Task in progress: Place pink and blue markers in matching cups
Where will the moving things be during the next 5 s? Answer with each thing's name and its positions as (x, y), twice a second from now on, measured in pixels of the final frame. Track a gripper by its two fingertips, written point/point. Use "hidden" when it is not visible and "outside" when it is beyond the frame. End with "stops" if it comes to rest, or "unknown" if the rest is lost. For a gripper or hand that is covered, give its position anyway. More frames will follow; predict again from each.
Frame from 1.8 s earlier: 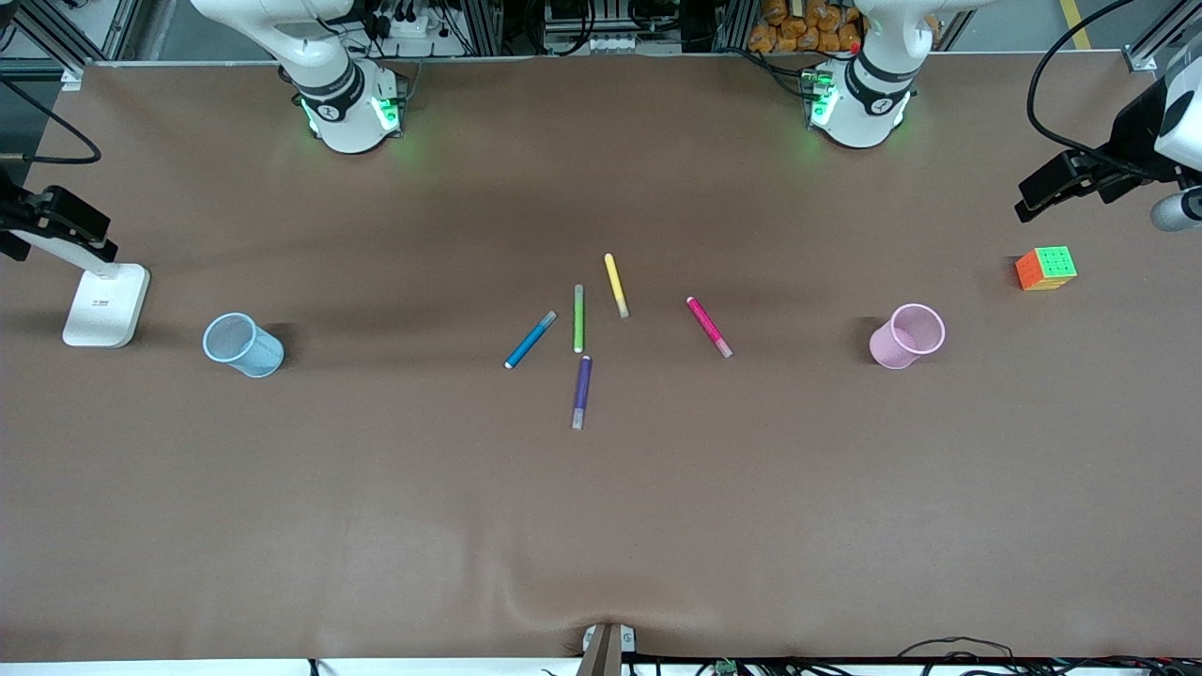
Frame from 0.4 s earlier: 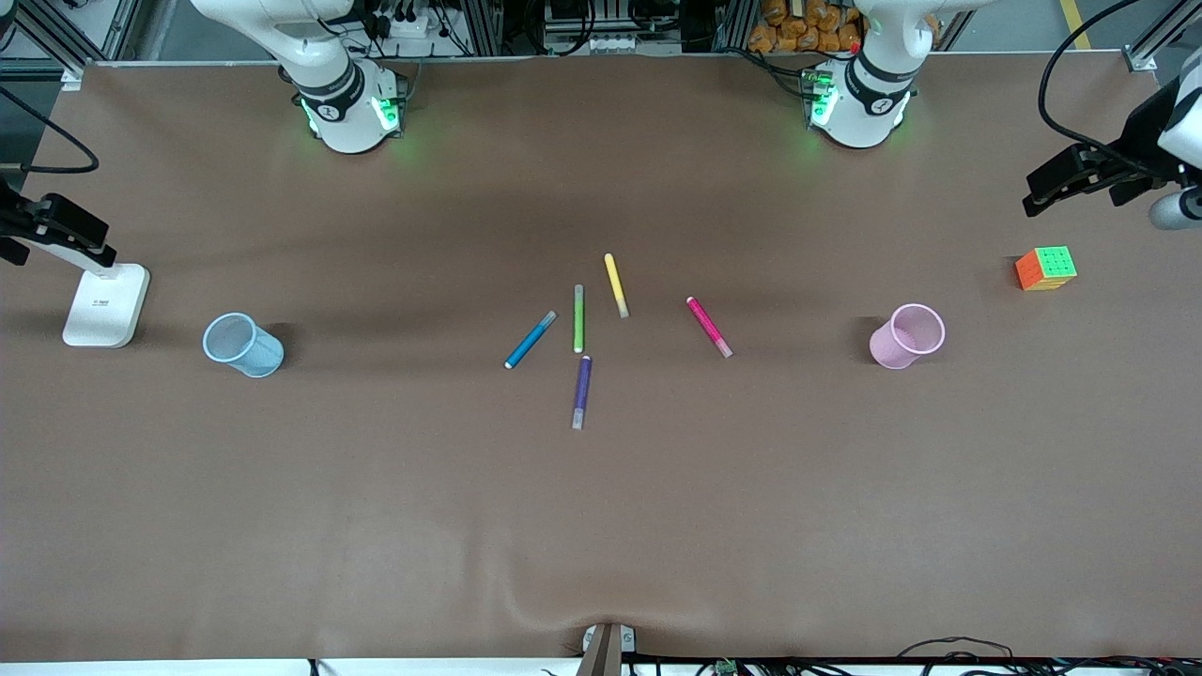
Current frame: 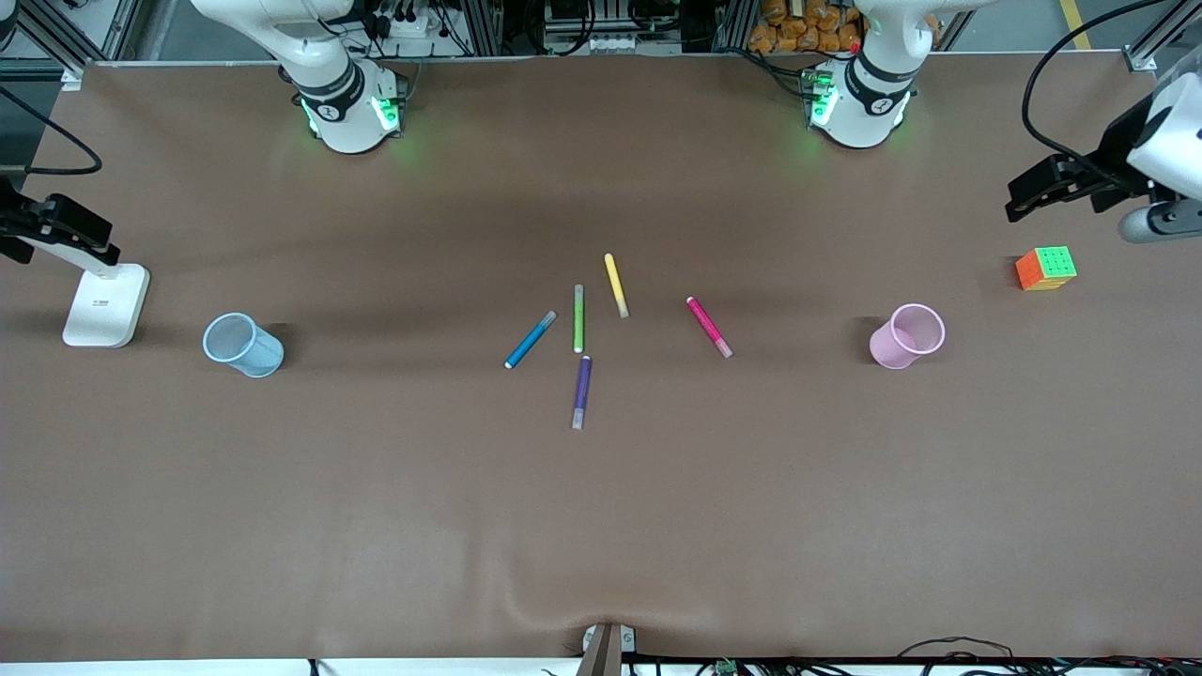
robot's left gripper: (1016, 219)/(1095, 209) (971, 226)/(1048, 218) (930, 224)/(1001, 217) (904, 228)/(971, 218) (870, 251)/(931, 235) (812, 275)/(865, 249) (777, 298)/(824, 270) (760, 315)/(803, 286) (749, 325)/(789, 296) (726, 333)/(764, 303) (712, 345)/(747, 315)
robot's right gripper: (34, 257)/(114, 258) (40, 261)/(119, 262) (40, 263)/(119, 265) (37, 265)/(116, 267) (61, 281)/(137, 282) (64, 294)/(139, 296) (115, 314)/(181, 320) (195, 354)/(253, 365) (255, 355)/(310, 373) (351, 340)/(401, 368) (435, 323)/(479, 355)

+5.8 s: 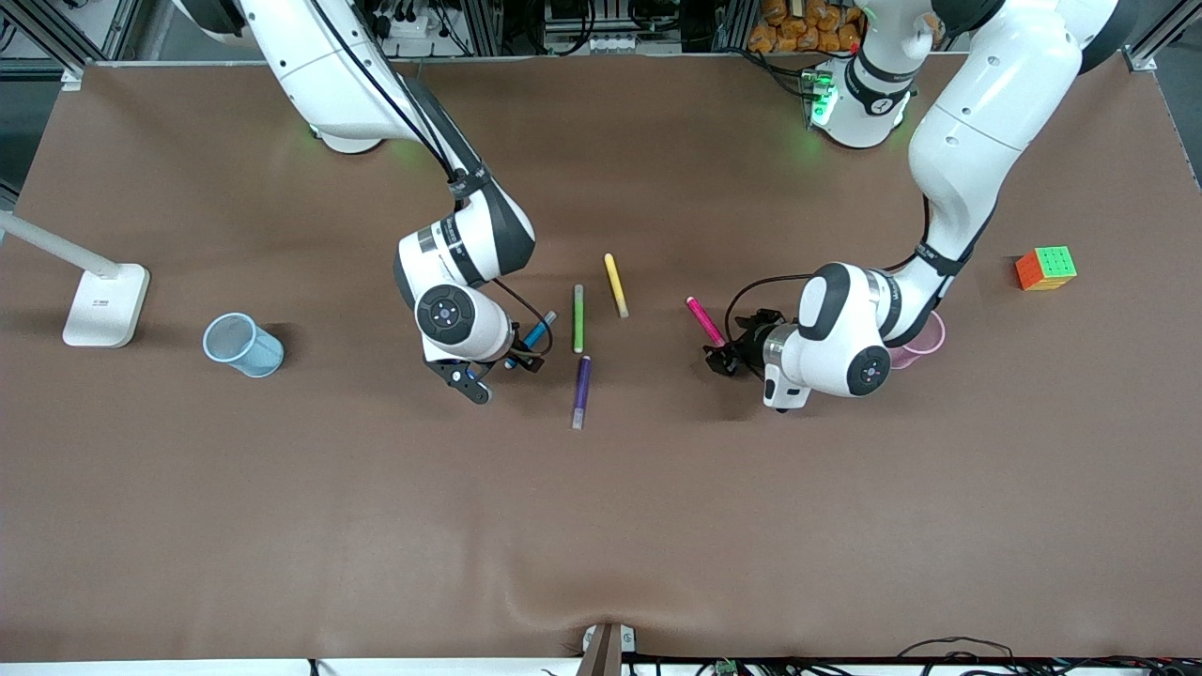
blue marker: (530, 340) (530, 340) (530, 340) (525, 341) (434, 355) (301, 367) (226, 345) (173, 312) (189, 341) (192, 352) (207, 350)
pink marker: (708, 327) (708, 327) (708, 336) (732, 345) (779, 337) (844, 340) (911, 351) (976, 362) (973, 344) (960, 335) (954, 333)
robot's left gripper: (707, 349)/(737, 321) (703, 344)/(720, 327) (711, 344)/(717, 338) (738, 361)/(744, 355) (782, 346)/(790, 340) (851, 350)/(860, 345) (946, 361)/(955, 355) (981, 372)/(990, 365) (978, 354)/(987, 348) (965, 344)/(974, 338) (957, 339)/(965, 334)
robot's right gripper: (494, 330)/(531, 357) (506, 338)/(531, 355) (515, 344)/(527, 353) (516, 348)/(523, 353) (440, 363)/(448, 367) (283, 383)/(293, 386) (185, 367)/(196, 369) (157, 324)/(168, 325) (175, 351)/(186, 352) (177, 366)/(187, 367) (193, 365)/(203, 365)

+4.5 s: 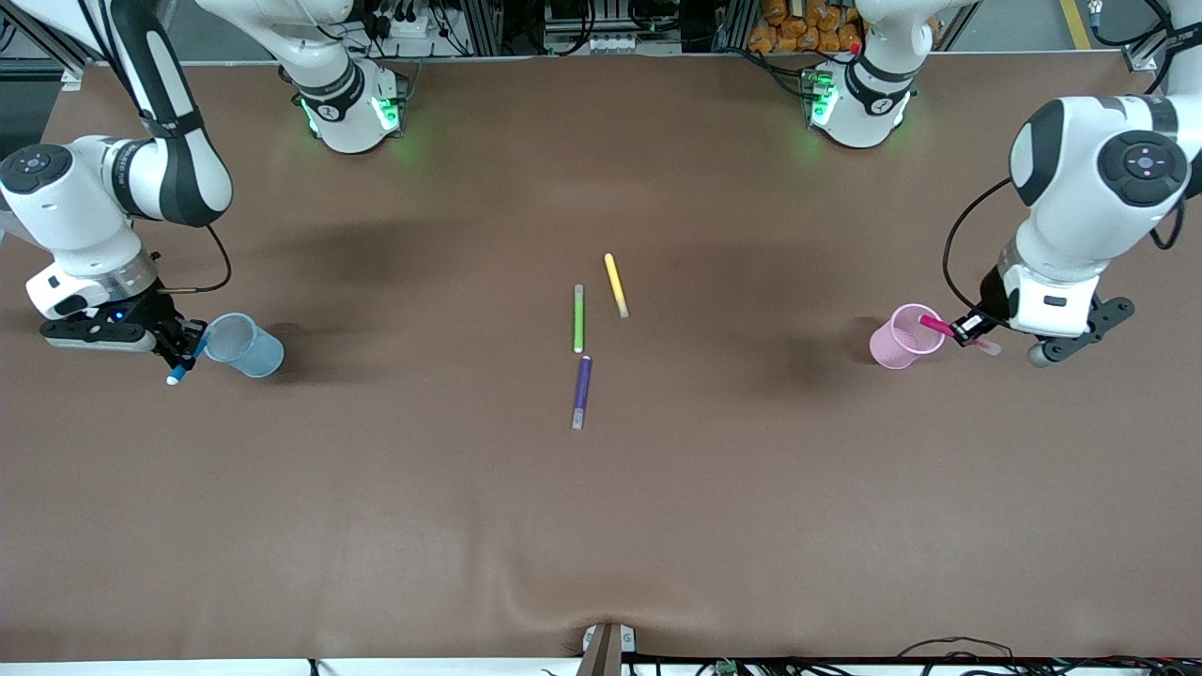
blue marker: (192, 353) (207, 350) (218, 347) (230, 347) stops
pink marker: (960, 334) (954, 333) (952, 334) (950, 336) (957, 336) (955, 336) (948, 336) (929, 336) (913, 338) stops
robot's left gripper: (965, 343)/(973, 338) (957, 339)/(965, 334) (957, 343)/(965, 337) (953, 345)/(961, 339) (954, 345)/(963, 340) (960, 344)/(968, 339) (951, 344)/(959, 339) (934, 342)/(941, 338) (916, 347)/(924, 343) (906, 350)/(940, 331) (923, 348)/(973, 321)
robot's right gripper: (177, 366)/(187, 366) (193, 365)/(203, 365) (204, 359)/(214, 360) (185, 357)/(228, 358) (161, 365)/(218, 366) (135, 339)/(191, 343) (97, 332)/(160, 330) outside/(73, 300) outside/(77, 247) outside/(54, 244) outside/(41, 223)

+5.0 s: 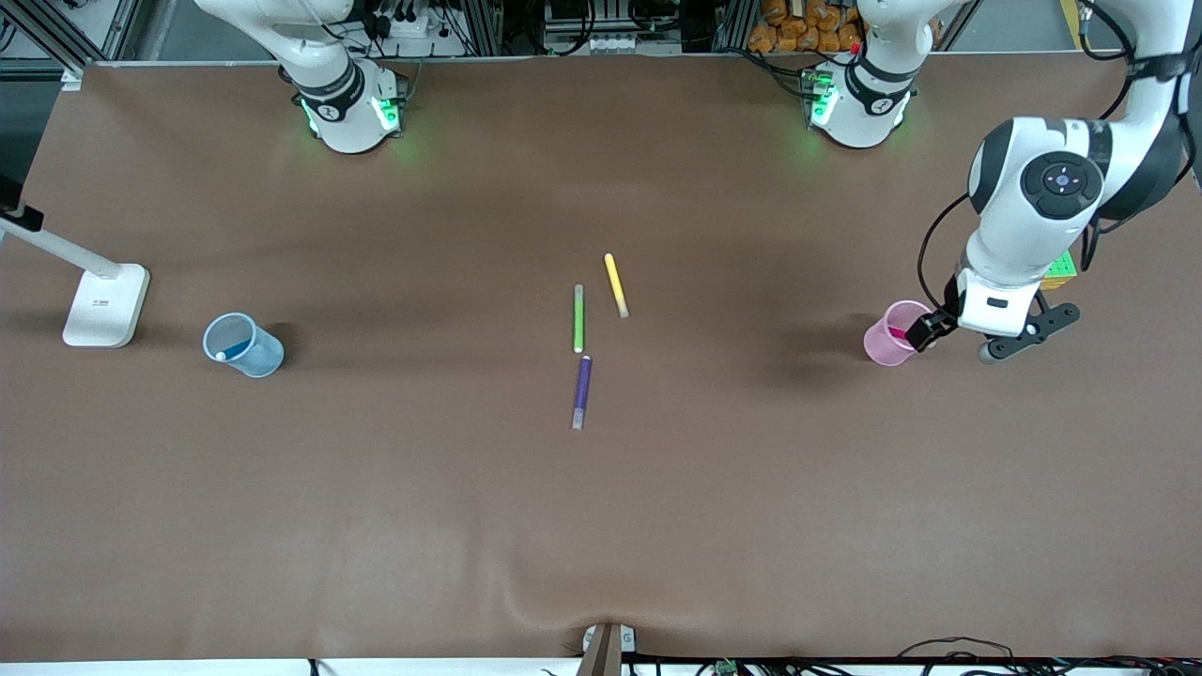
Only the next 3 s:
robot's left gripper: (922, 349)/(971, 323) (953, 322)/(1013, 297) (1007, 261)/(1087, 245) (1037, 236)/(1120, 226) (1081, 220)/(1168, 216) (1031, 198)/(1115, 199) (1023, 179)/(1105, 178)
robot's right gripper: outside/(38, 224) outside/(64, 201) outside/(57, 198) outside/(48, 208) outside/(48, 209) outside/(60, 208) outside/(78, 211)

